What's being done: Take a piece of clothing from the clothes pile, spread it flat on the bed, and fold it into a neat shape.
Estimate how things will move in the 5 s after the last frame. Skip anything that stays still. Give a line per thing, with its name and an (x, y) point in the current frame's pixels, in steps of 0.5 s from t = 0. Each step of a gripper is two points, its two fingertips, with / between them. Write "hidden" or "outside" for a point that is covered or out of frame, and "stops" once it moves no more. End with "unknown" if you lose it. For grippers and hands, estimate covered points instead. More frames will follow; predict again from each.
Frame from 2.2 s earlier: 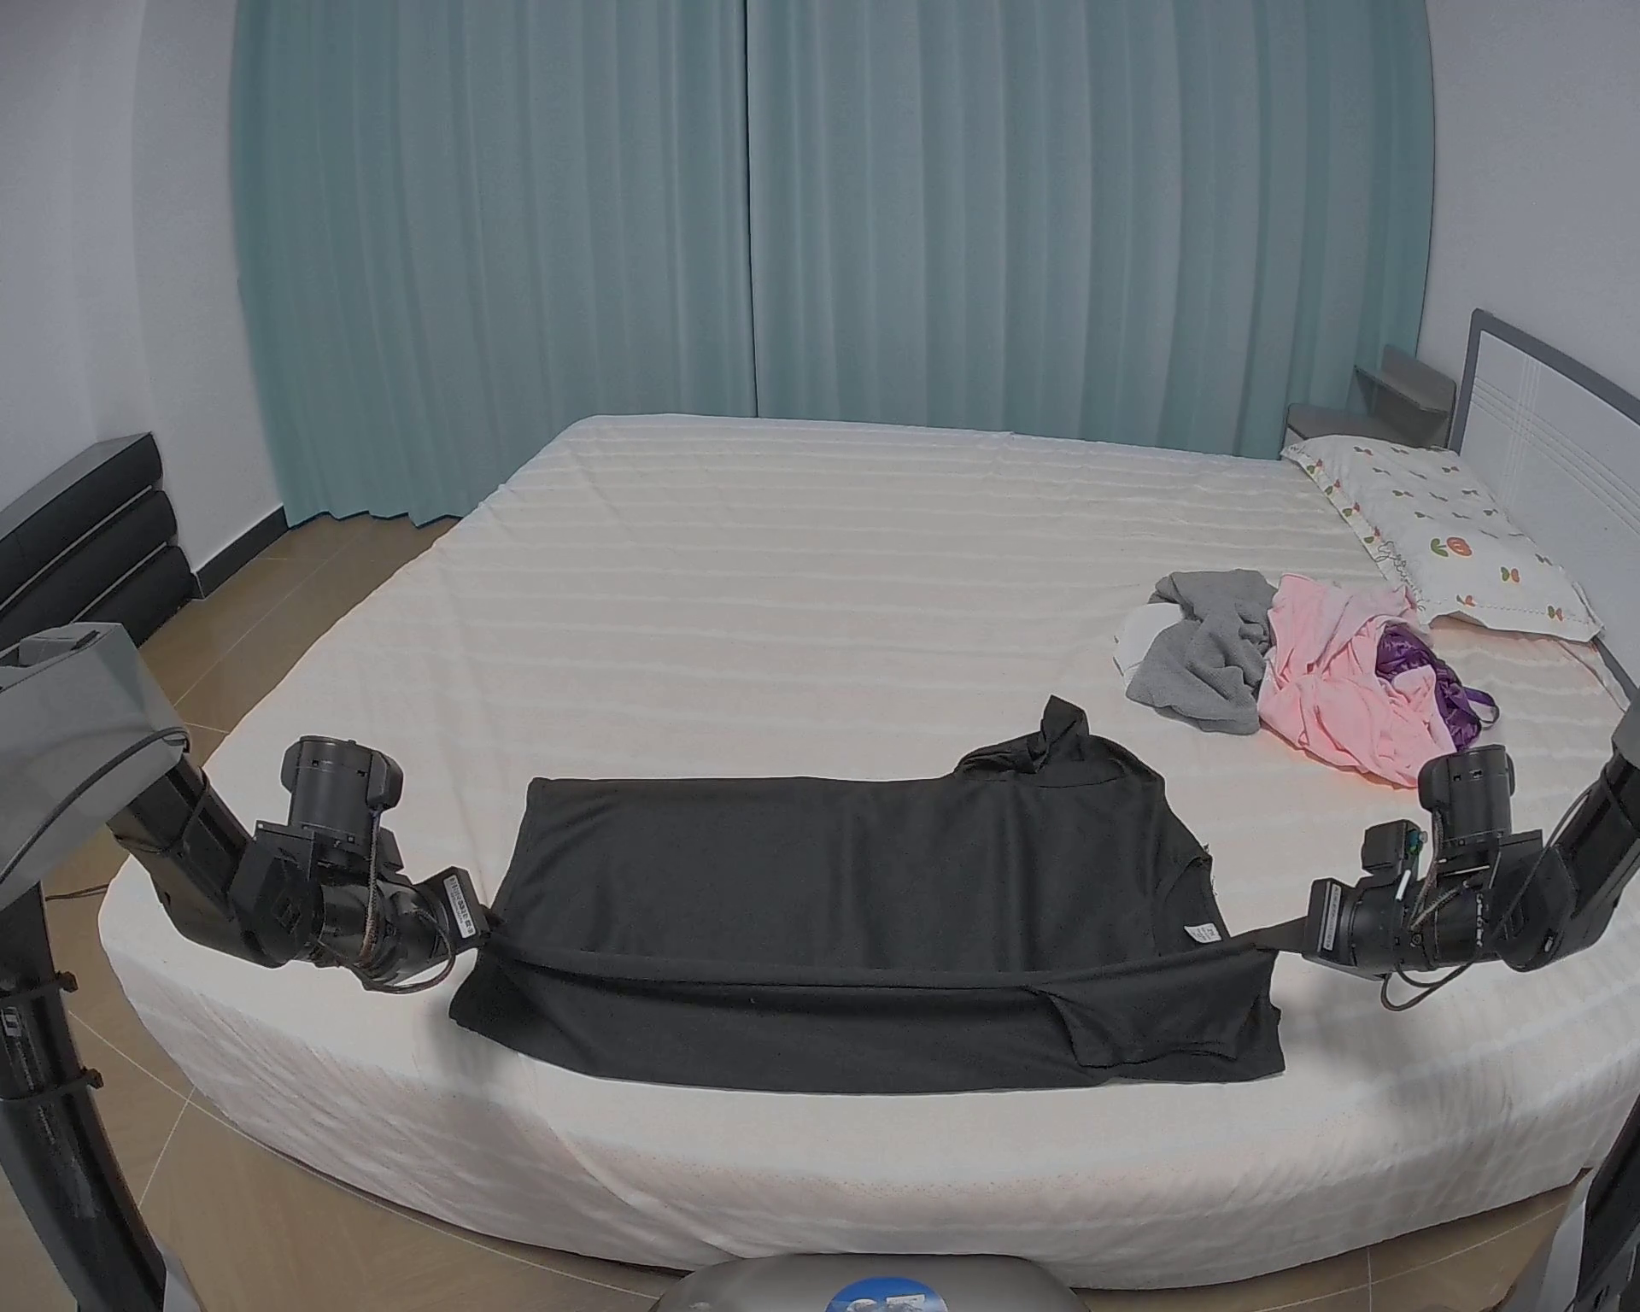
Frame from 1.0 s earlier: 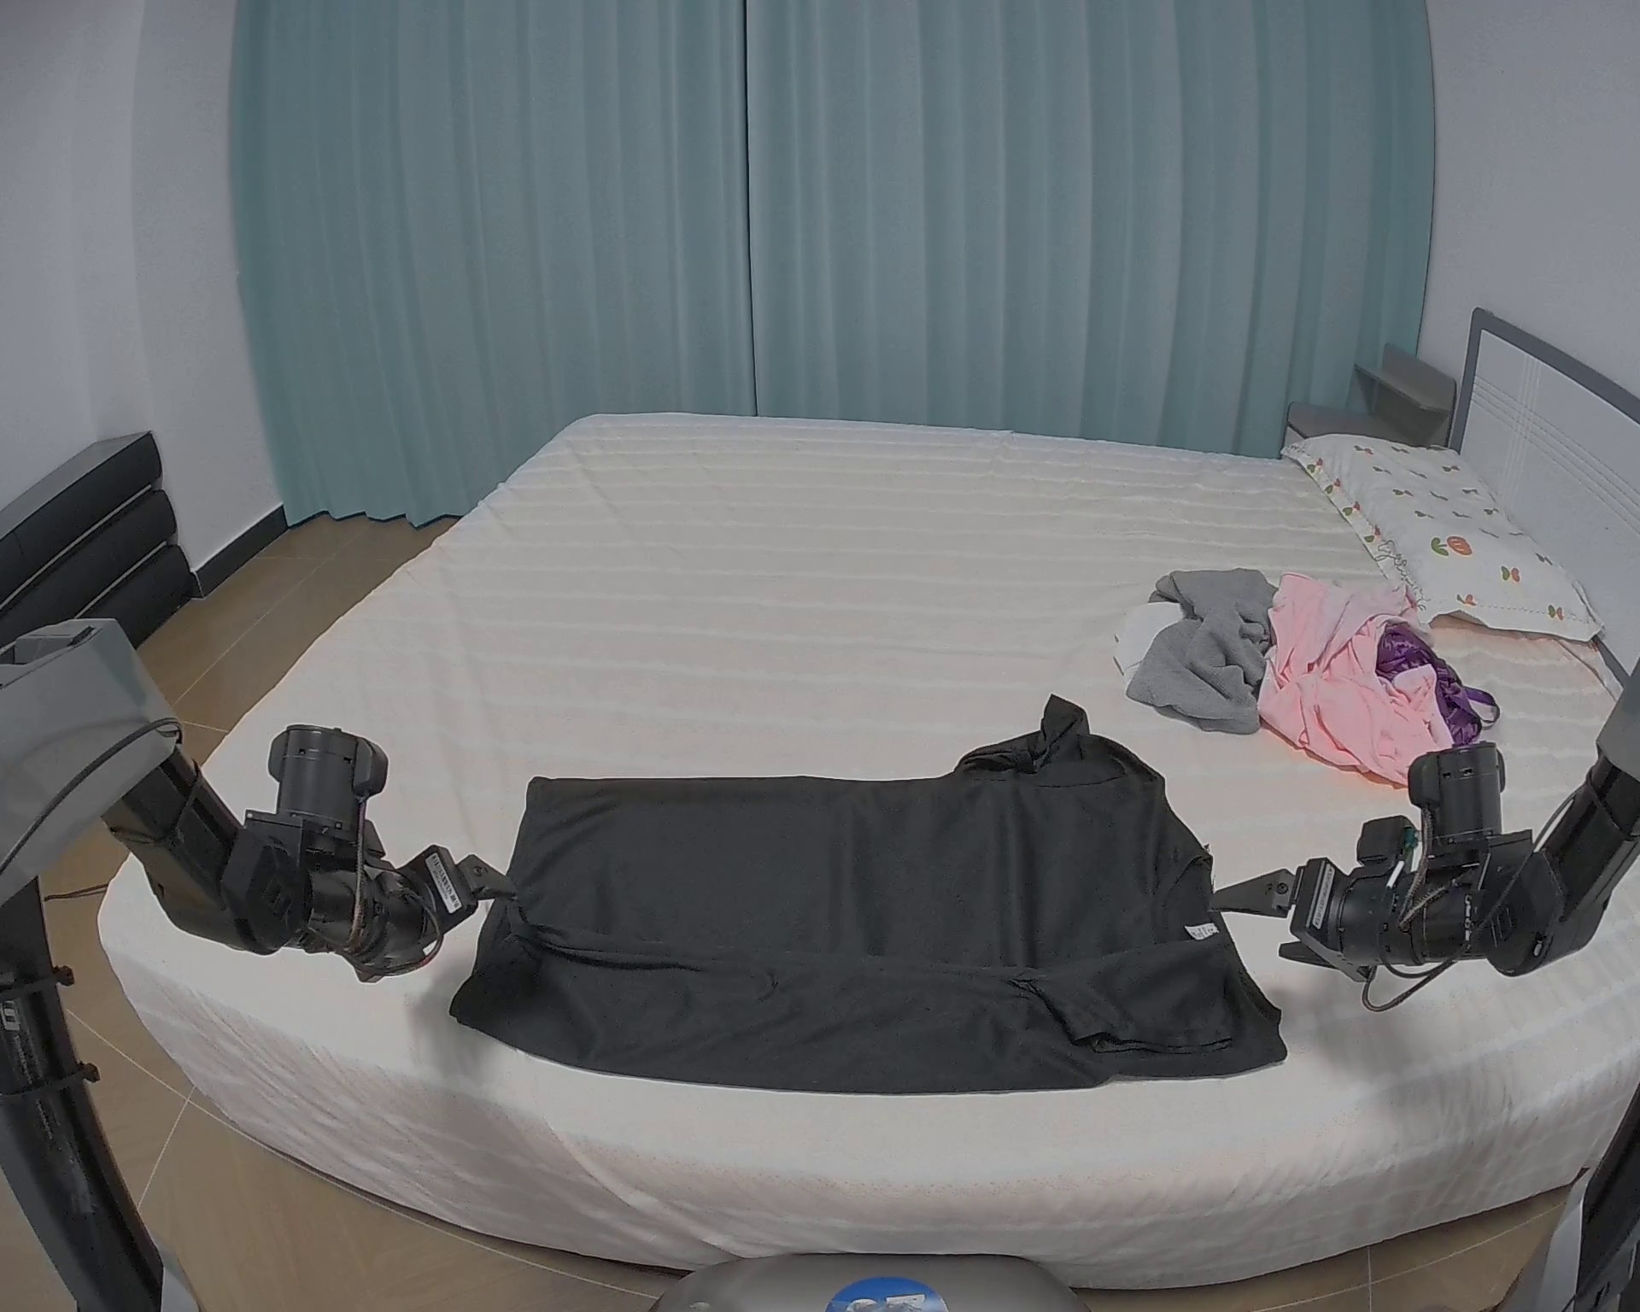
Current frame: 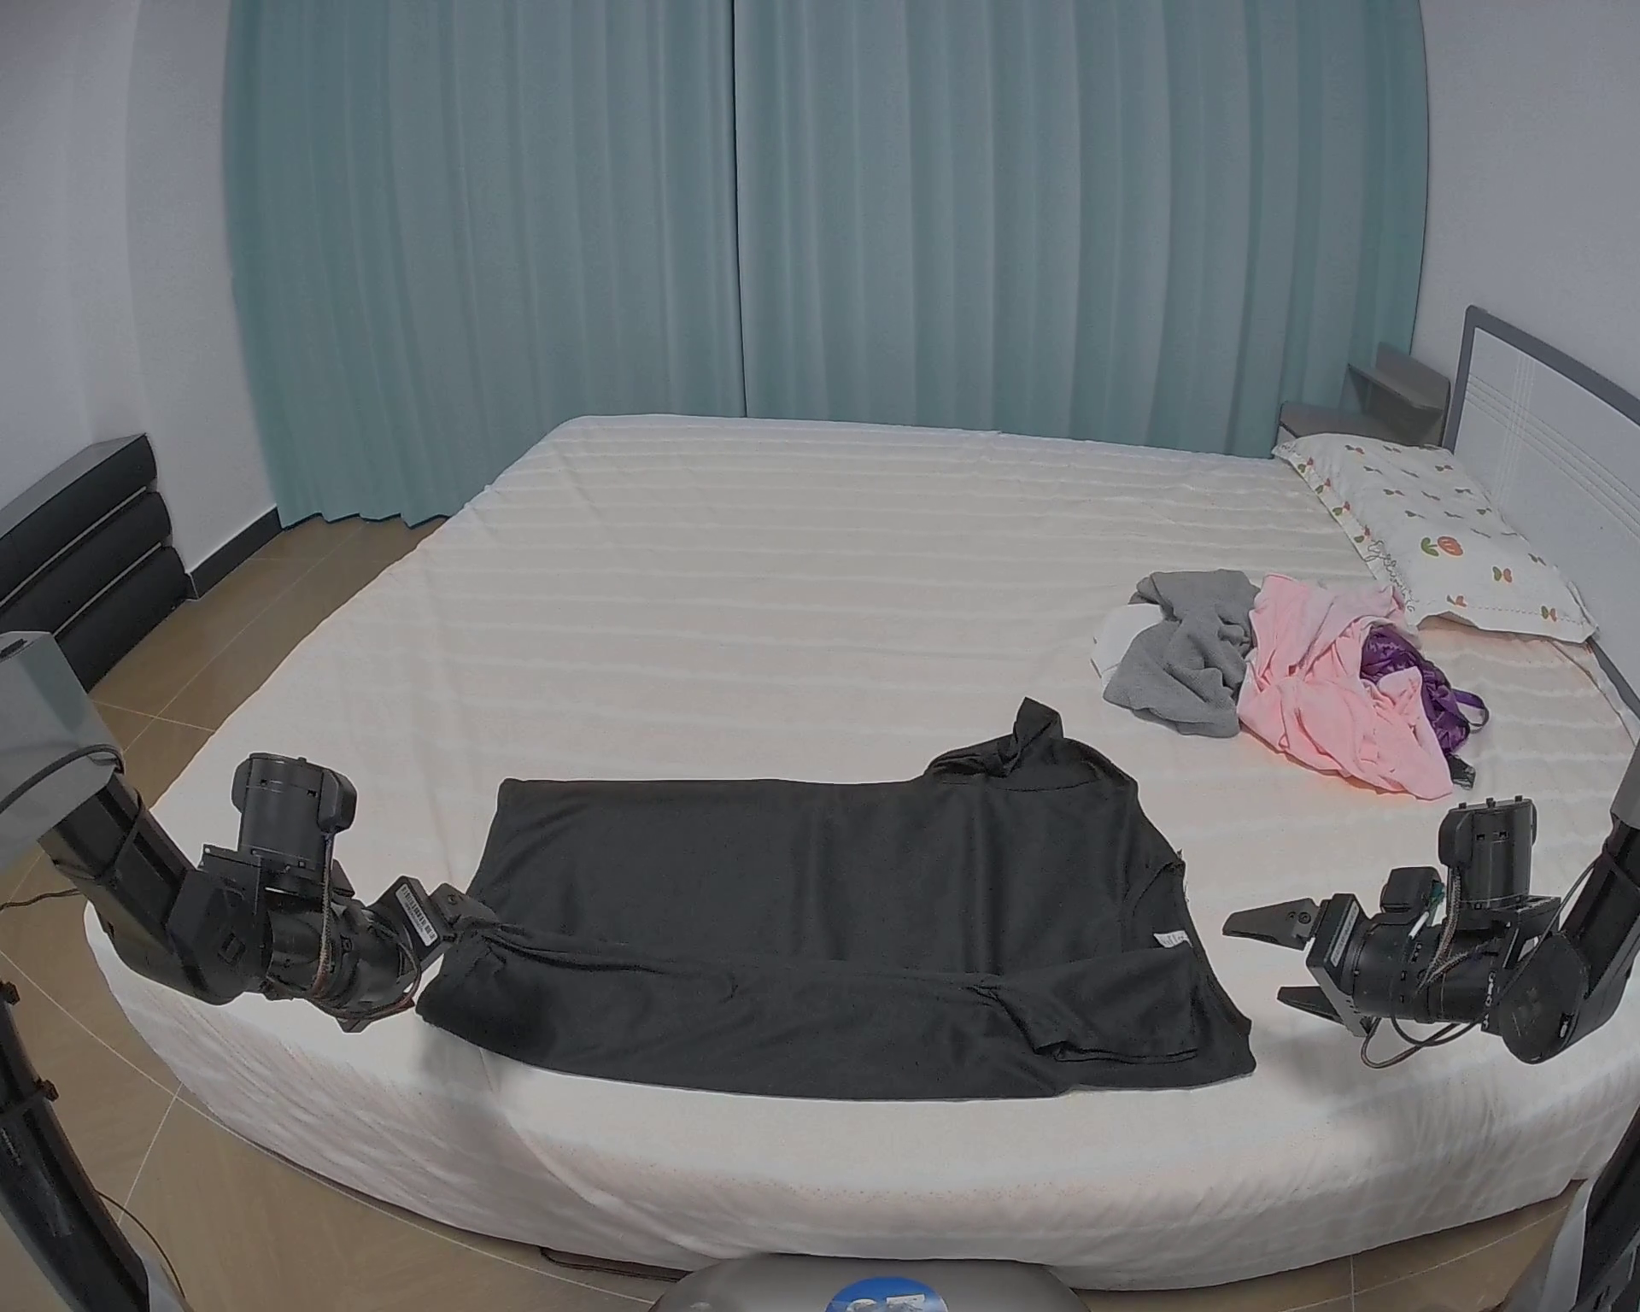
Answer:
black T-shirt: (853, 930) (853, 932) (853, 934) (853, 942) (853, 953) (853, 964) stops
robot's left gripper: (412, 996)/(492, 922) (414, 994)/(493, 917) (416, 991)/(494, 913) (417, 994)/(495, 916) (419, 998)/(496, 919) (483, 987)/(567, 915) (499, 970)/(586, 904) (478, 913)/(549, 834) (465, 920)/(547, 857) (503, 915)/(539, 890) (477, 916)/(482, 913)
robot's right gripper: (1229, 927)/(1282, 993) (1223, 941)/(1278, 1006) (1222, 944)/(1277, 1009) (1221, 946)/(1276, 1010) (1221, 947)/(1276, 1011) (1221, 949)/(1276, 1013) (1219, 951)/(1275, 1015) (1218, 946)/(1273, 1009) (1214, 955)/(1269, 1017) stops

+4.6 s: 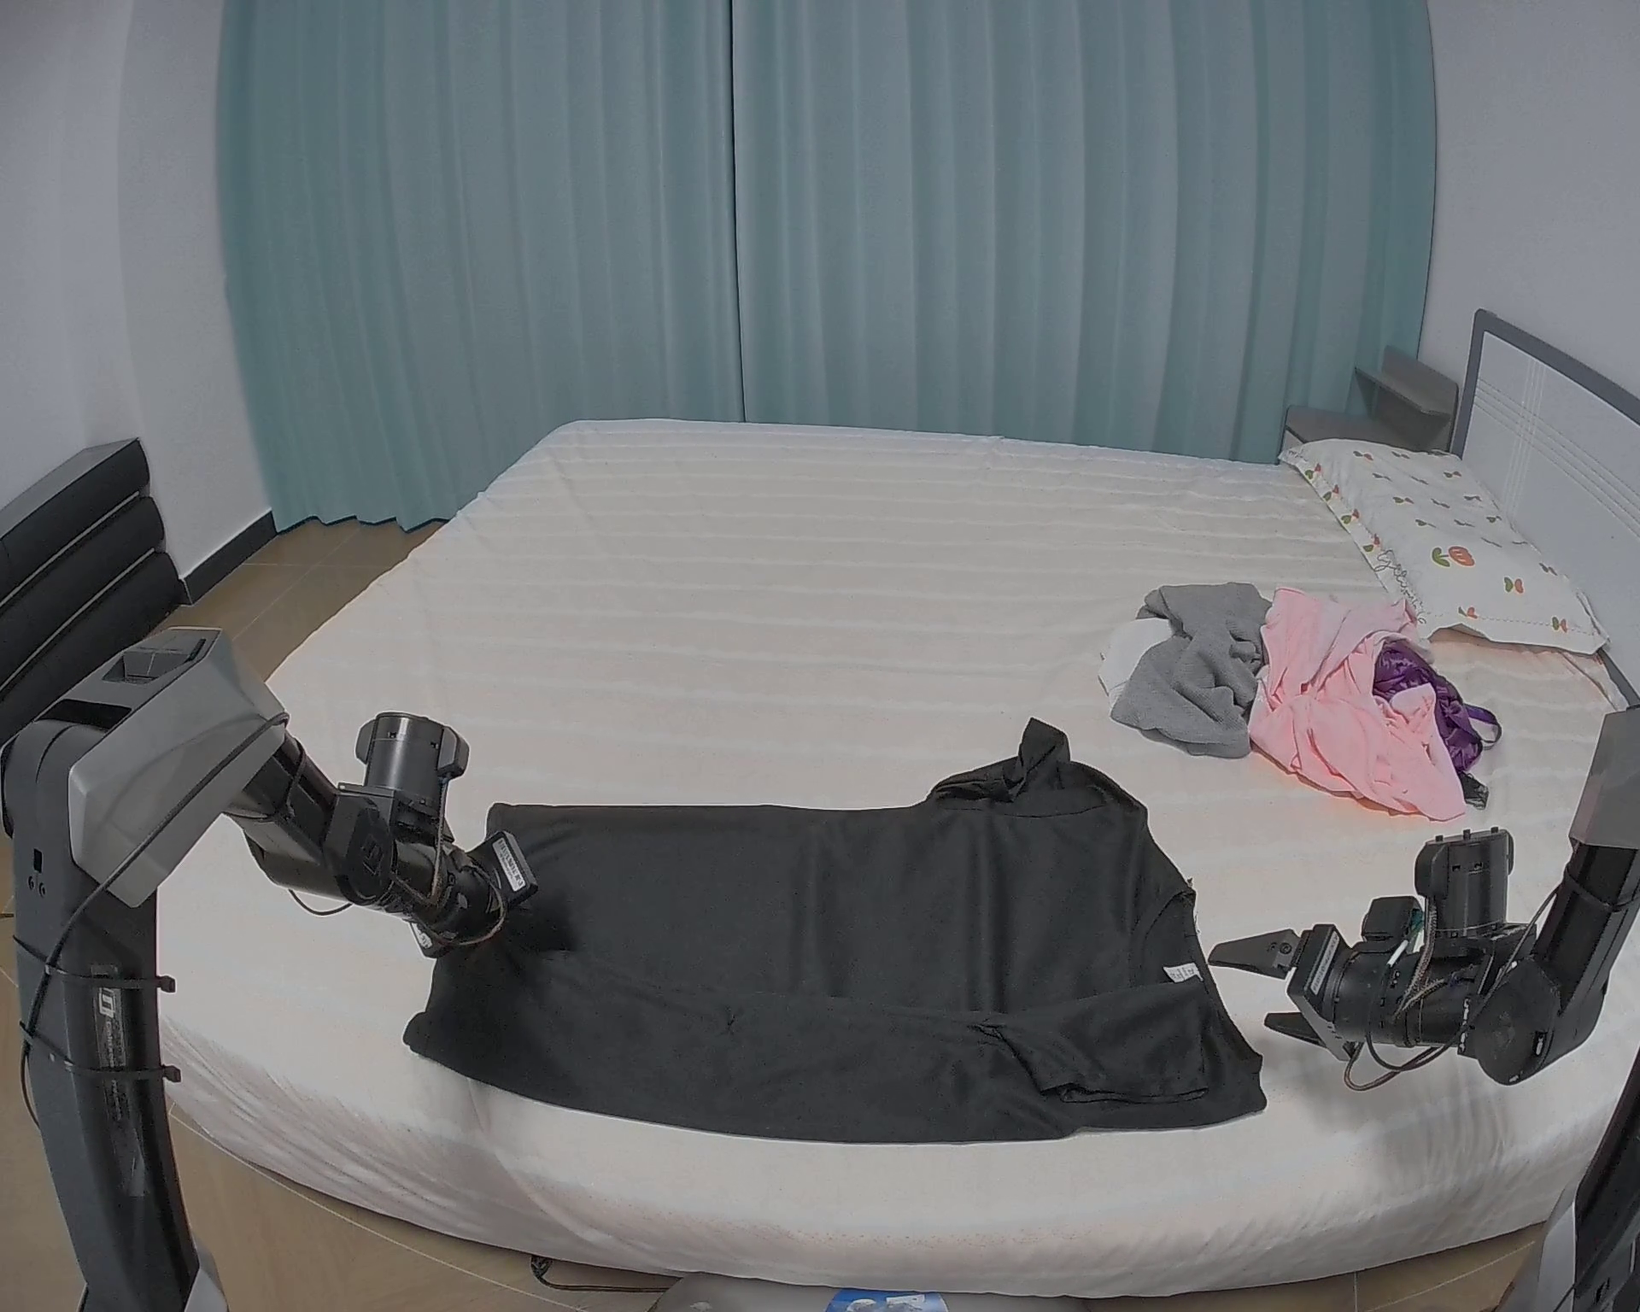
robot's left gripper: (513, 912)/(524, 905) (470, 914)/(474, 911) (458, 931)/(540, 869) (479, 933)/(558, 870) (480, 934)/(559, 872) (485, 935)/(563, 875) (485, 938)/(551, 893) (491, 928)/(497, 925) (480, 929)/(485, 925) stops
robot's right gripper: (1214, 957)/(1269, 1019) (1212, 959)/(1268, 1020) (1212, 959)/(1267, 1020) (1209, 965)/(1264, 1026) (1206, 967)/(1262, 1028) (1204, 972)/(1260, 1032) (1202, 975)/(1259, 1034) (1202, 972)/(1259, 1032) (1165, 939)/(1226, 994) (1128, 934)/(1197, 971) (1127, 952)/(1193, 980)

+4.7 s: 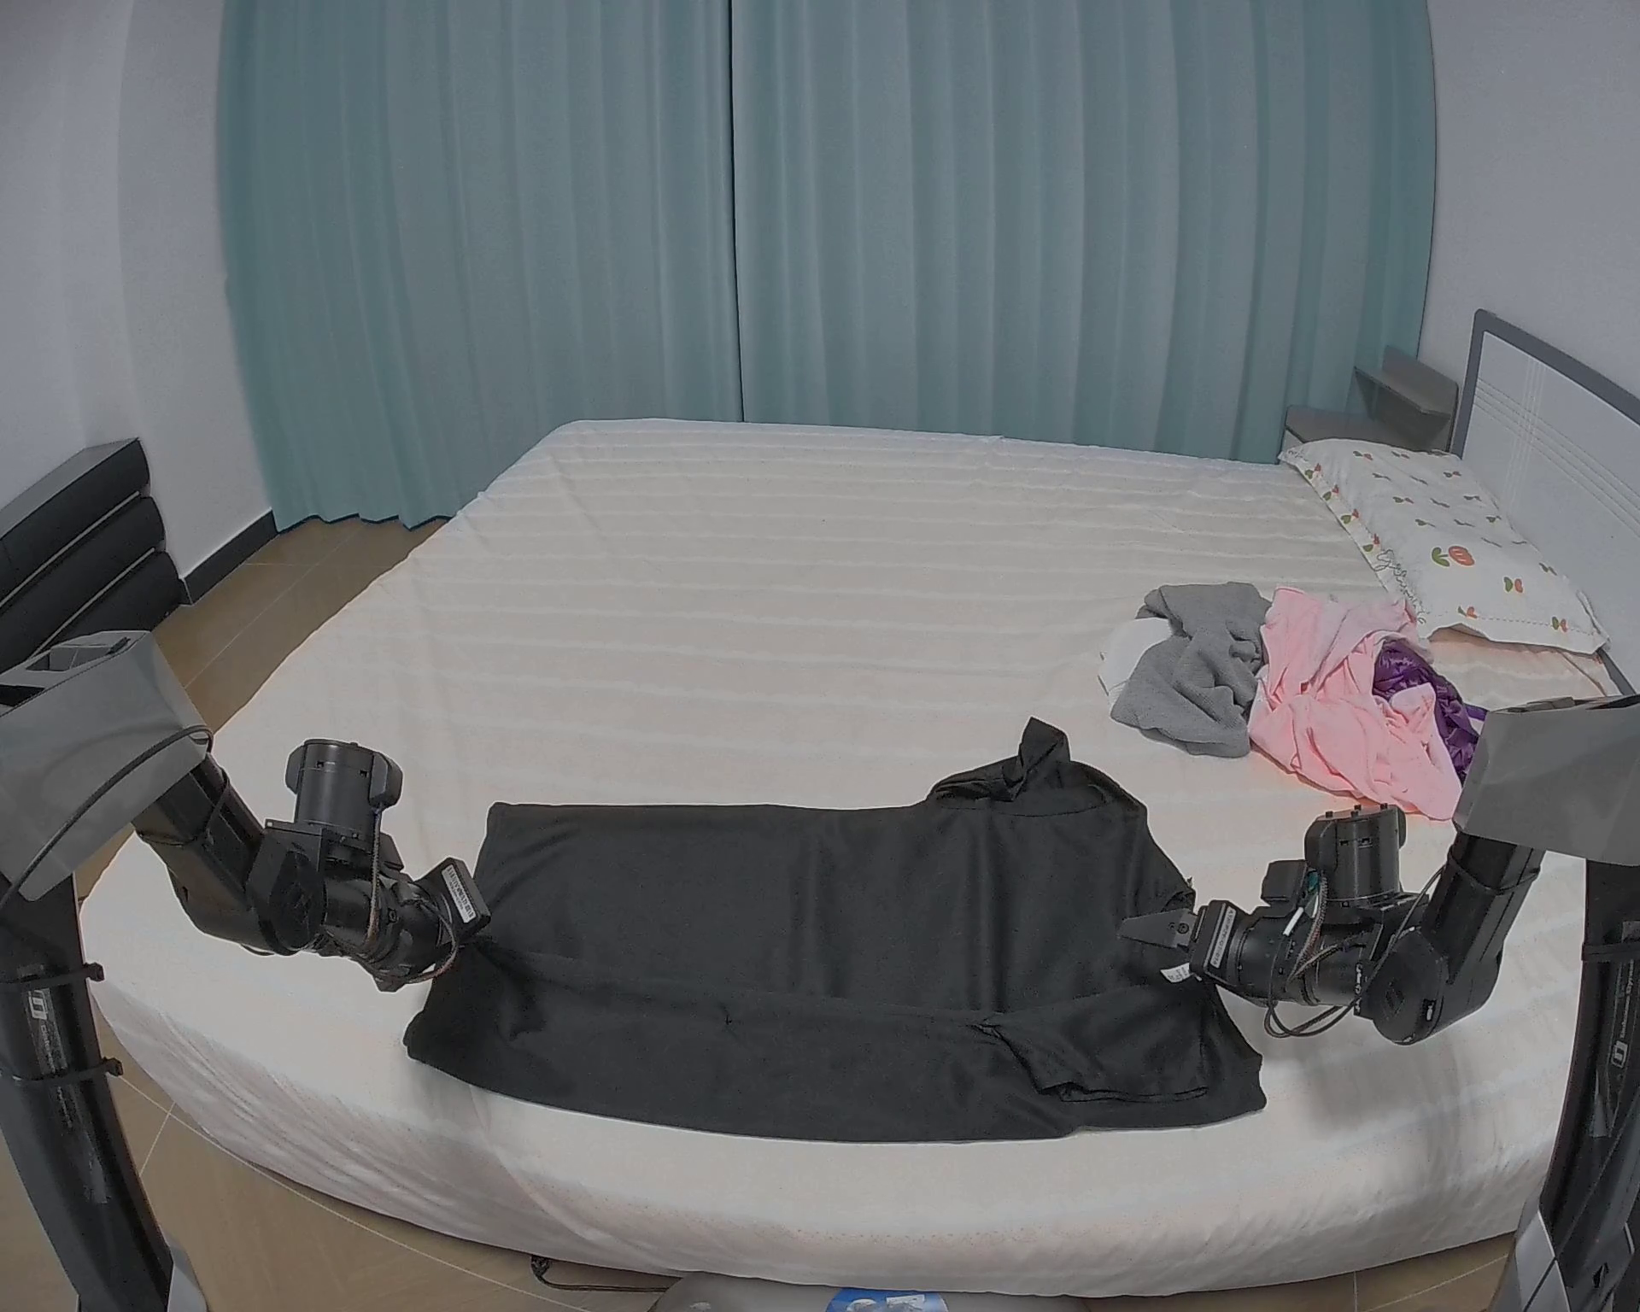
robot's left gripper: (480, 935)/(485, 931) (479, 936)/(484, 932) (466, 935)/(471, 931) (431, 948)/(436, 945) (388, 985)/(394, 982) (371, 1018)/(377, 1015) (367, 1023)/(373, 1020) (398, 979)/(404, 976) (452, 961)/(459, 959) (432, 983)/(512, 943) (407, 1010)/(490, 950)
robot's right gripper: (1125, 931)/(1194, 968) (1157, 977)/(1174, 984) (1189, 975)/(1193, 976) (1229, 975)/(1232, 977) (1256, 988)/(1260, 989) (1268, 1009)/(1272, 1010) (1268, 1005)/(1272, 1006) (1225, 961)/(1229, 962) (1197, 950)/(1200, 952) (1160, 935)/(1215, 963) (1158, 936)/(1219, 1000)

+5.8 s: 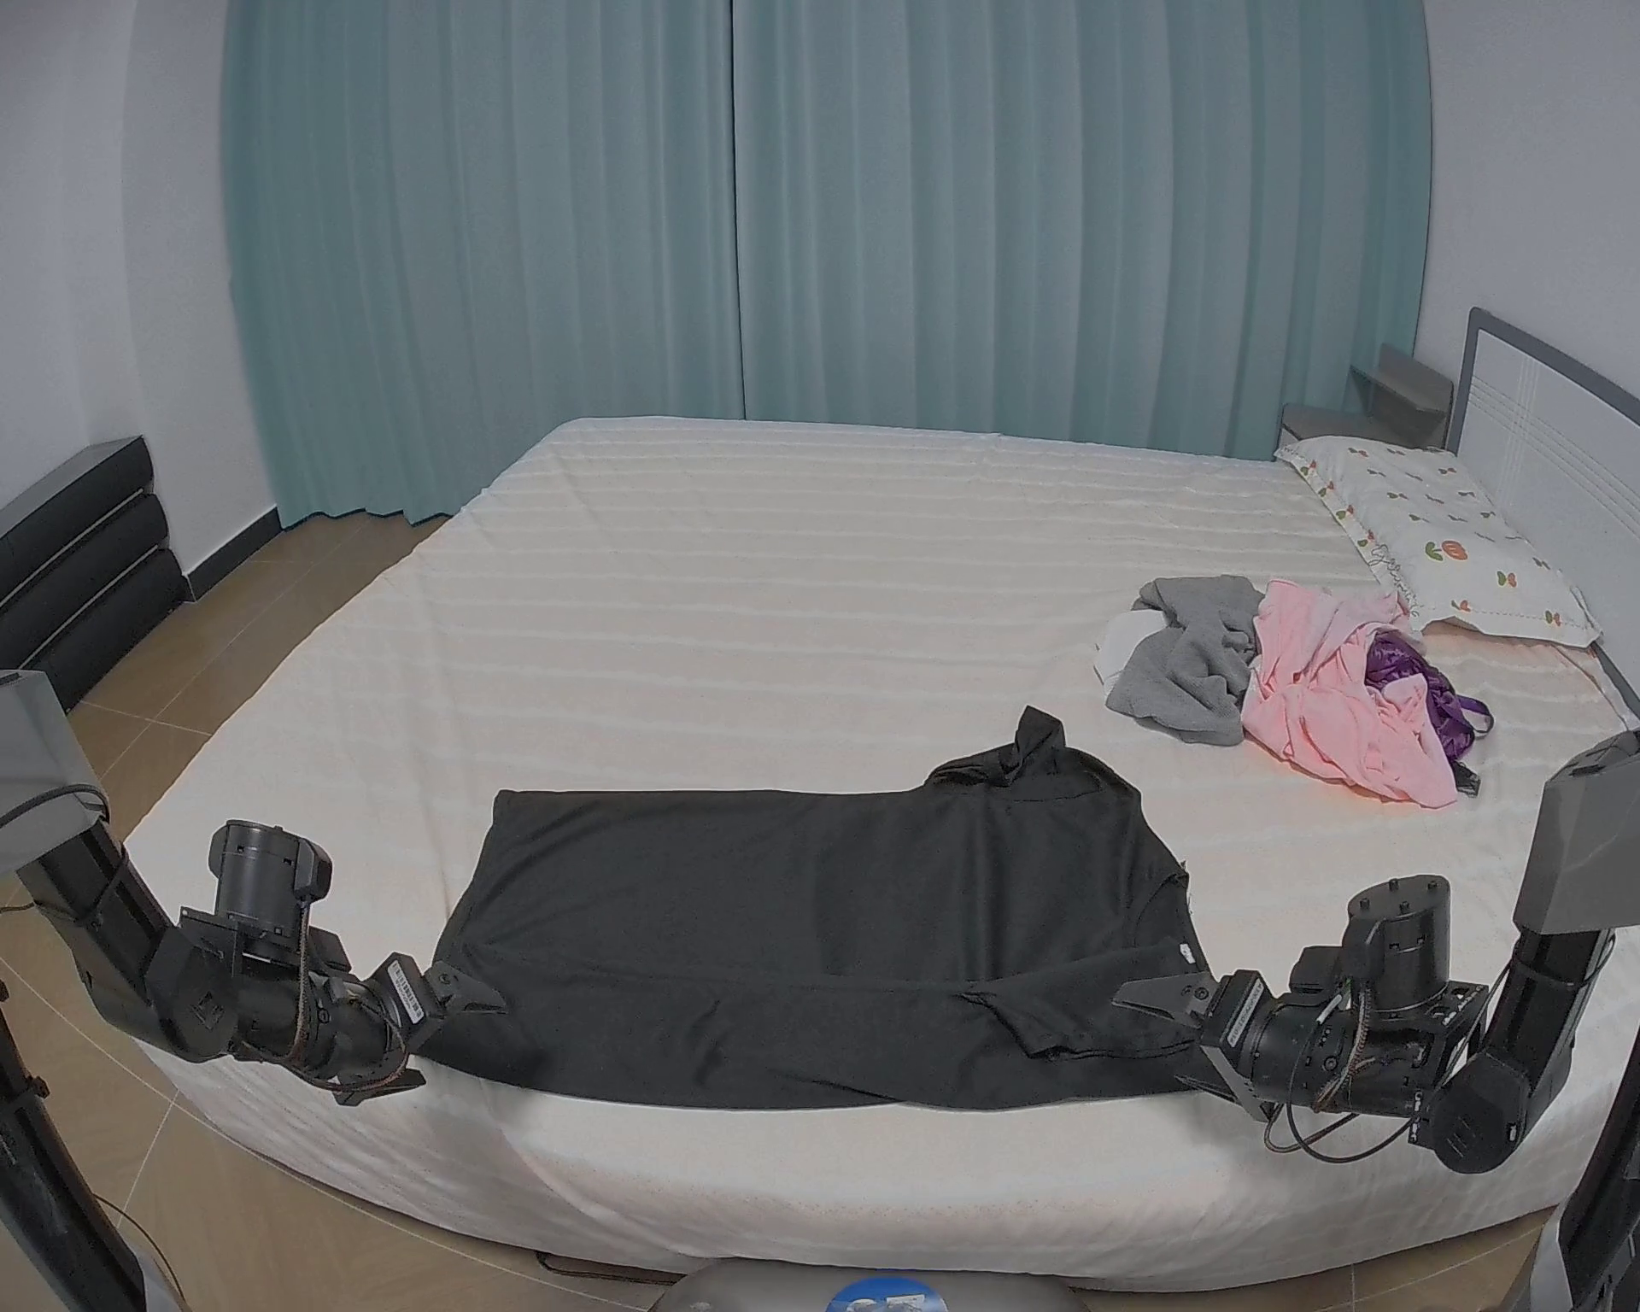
robot's right gripper: (1123, 996)/(1181, 1068) (1116, 1001)/(1175, 1073) (1121, 981)/(1178, 1053) (1115, 978)/(1170, 1053) (1100, 967)/(1155, 1045) (1093, 968)/(1148, 1045) (1085, 965)/(1138, 1046) (1083, 961)/(1140, 1042) (1087, 950)/(1148, 1029) (1093, 960)/(1157, 1037) (1130, 994)/(1134, 998)

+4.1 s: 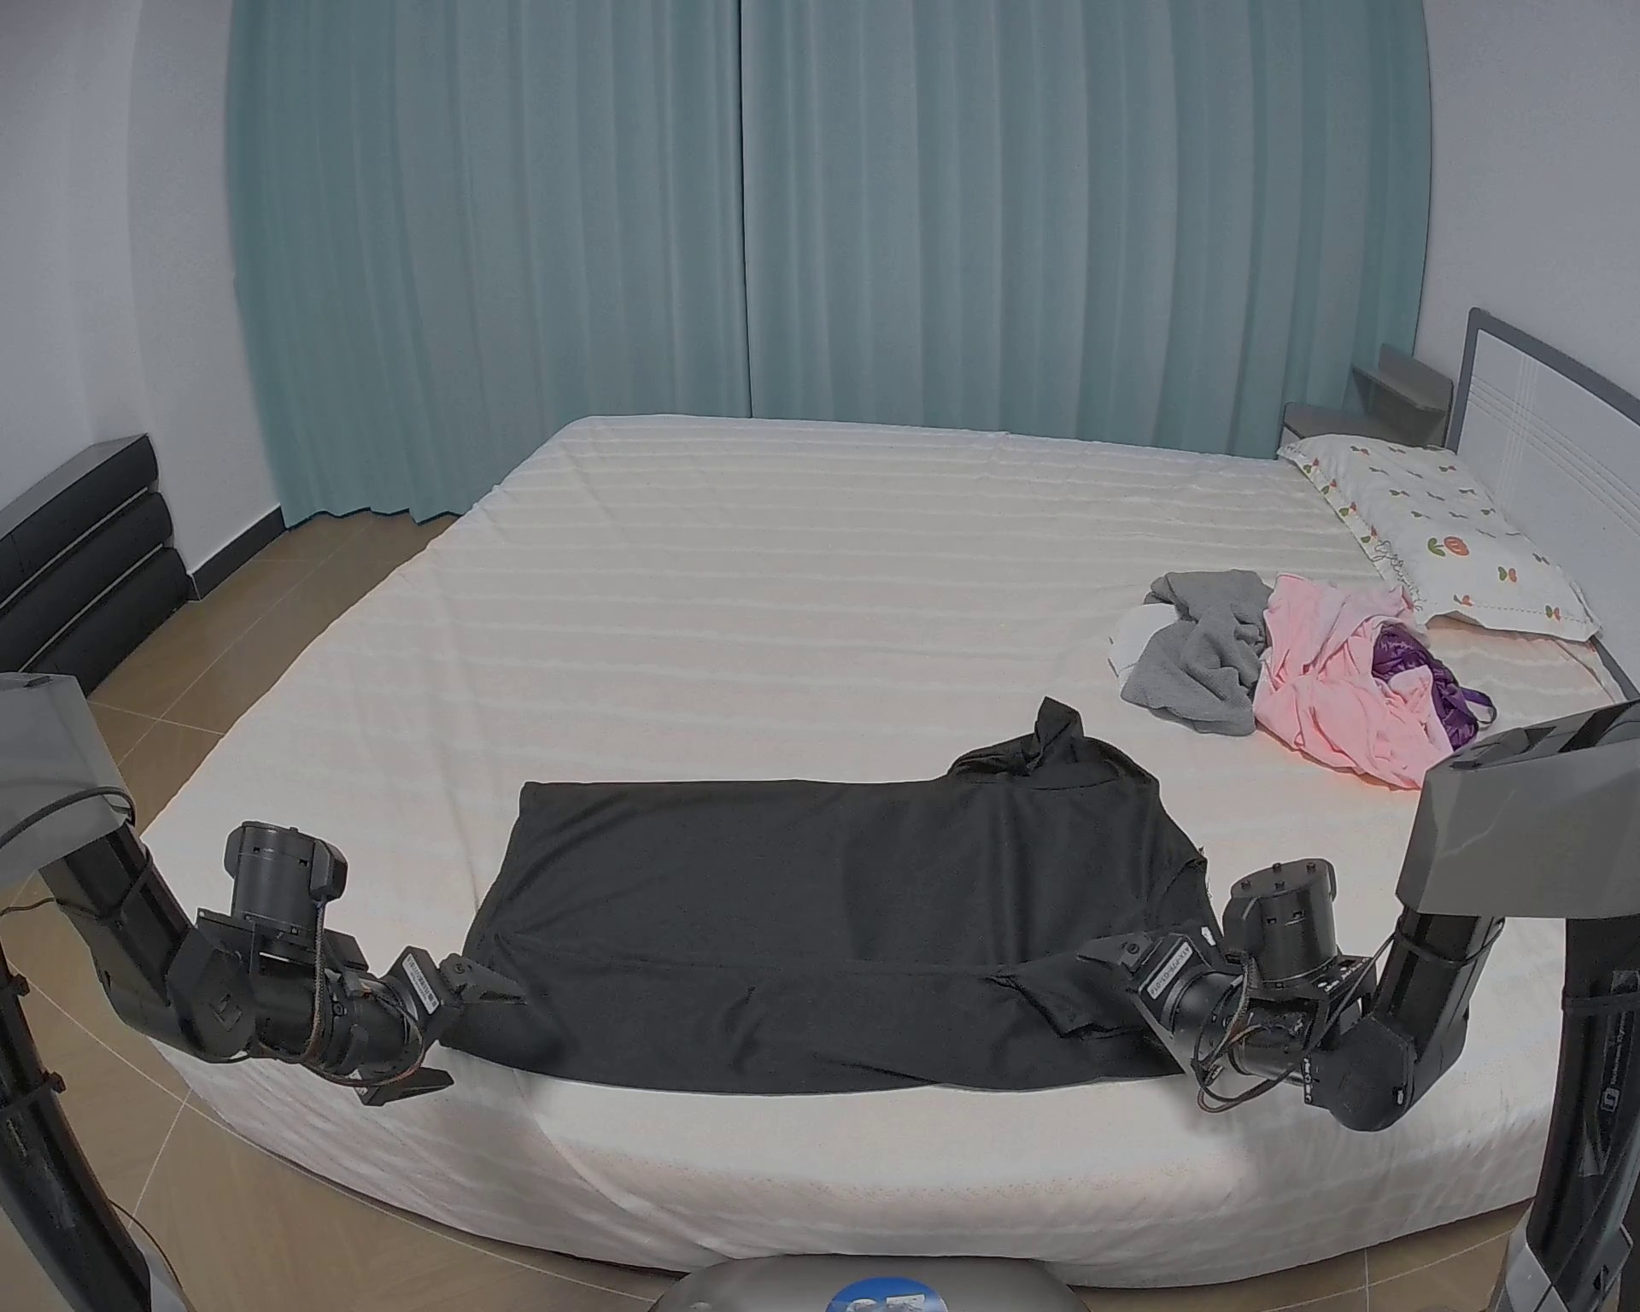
black T-shirt: (874, 925) (874, 925) (874, 925) (874, 925) (874, 925) (874, 925) (874, 925) (875, 930) (876, 945) (876, 961) (876, 961)
robot's right gripper: (1088, 954)/(1150, 1033) (1095, 961)/(1156, 1033) (1131, 992)/(1135, 997) (1147, 1006)/(1151, 1011) (1122, 997)/(1192, 1065) (1170, 942)/(1232, 1021) stops

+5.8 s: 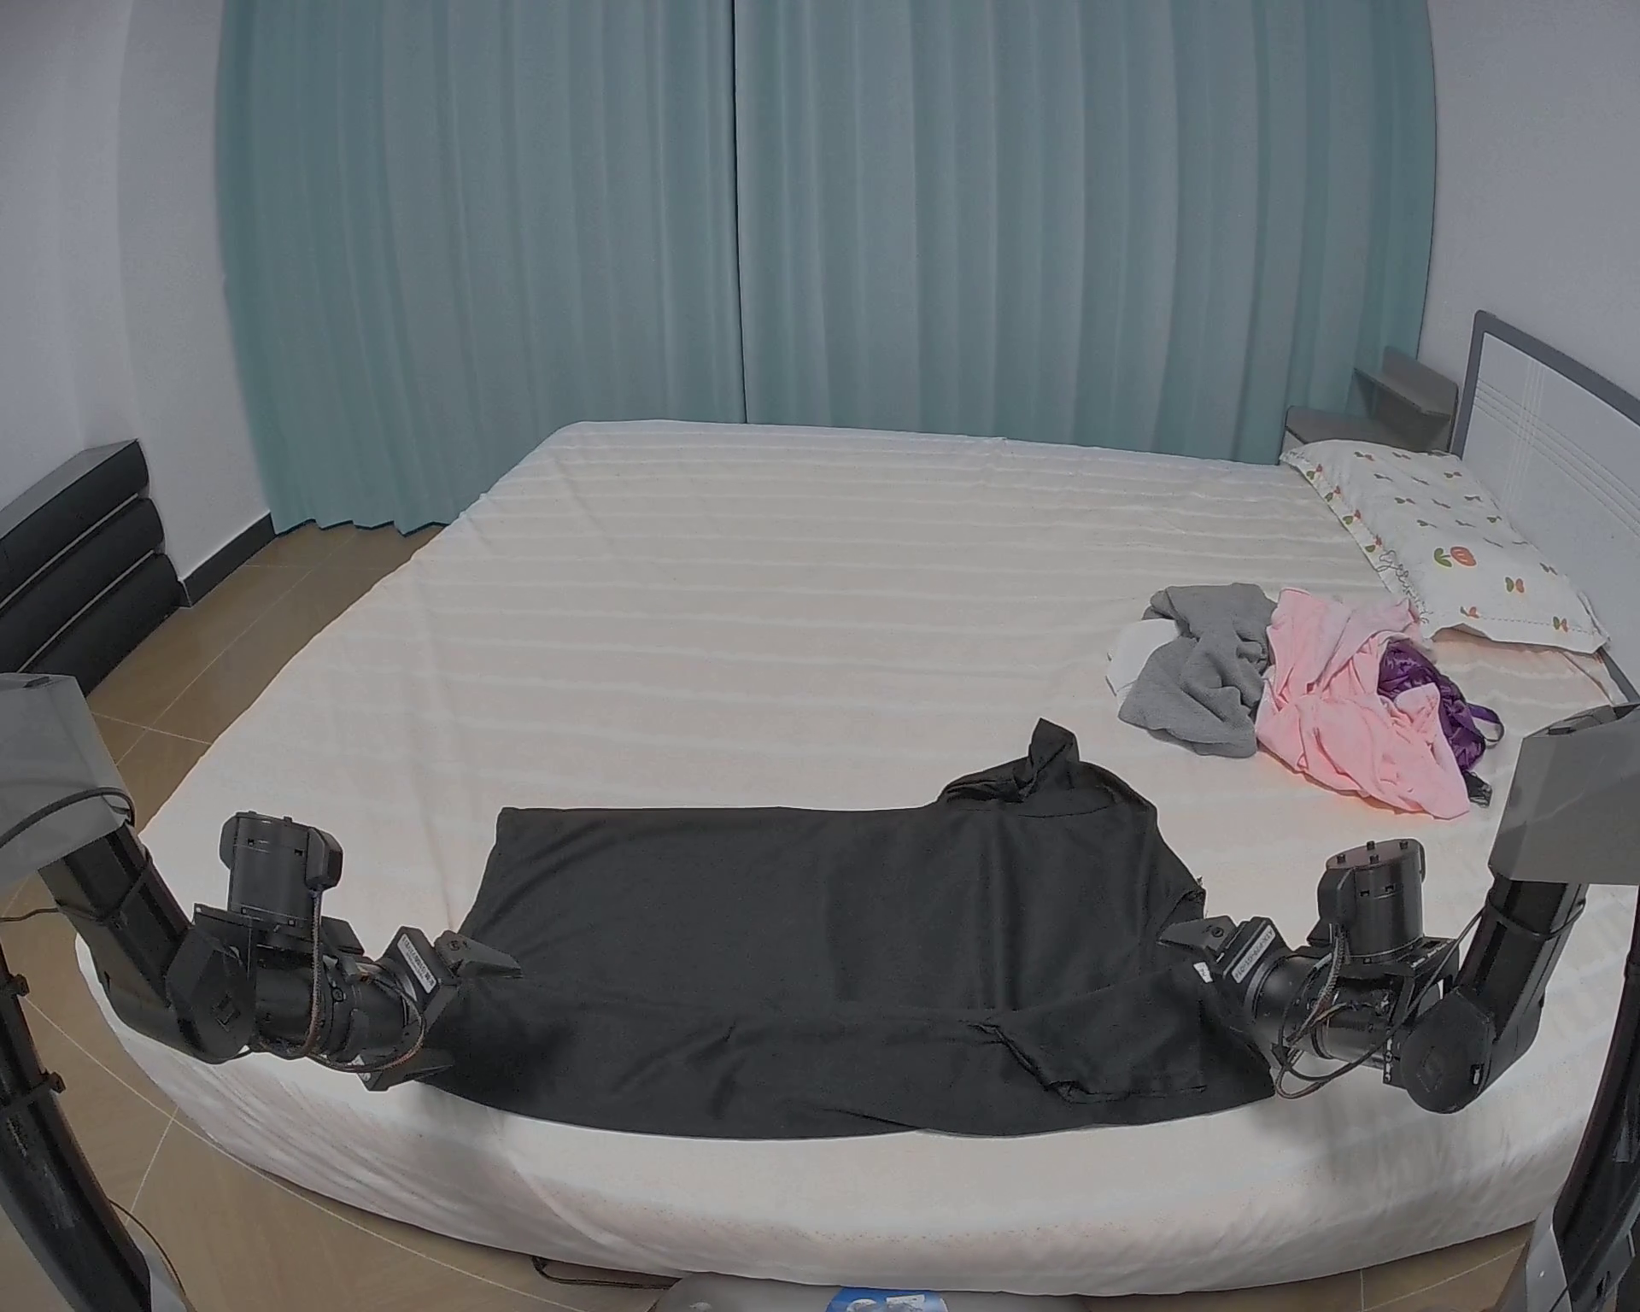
robot's left gripper: (451, 1054)/(514, 968) (448, 1051)/(512, 965) (446, 1047)/(510, 961) (423, 953)/(496, 882) (449, 954)/(528, 901) (455, 951)/(459, 948) (448, 952)/(452, 949) stops
robot's right gripper: (1171, 938)/(1229, 1019) (1171, 939)/(1229, 1019) (1169, 941)/(1227, 1021) (1166, 940)/(1223, 1020) (1163, 942)/(1222, 1021) (1144, 940)/(1210, 1006) (1121, 928)/(1192, 975) (1122, 924)/(1193, 964) (1124, 956)/(1199, 984) (1171, 967)/(1175, 968) (1182, 951)/(1187, 953)

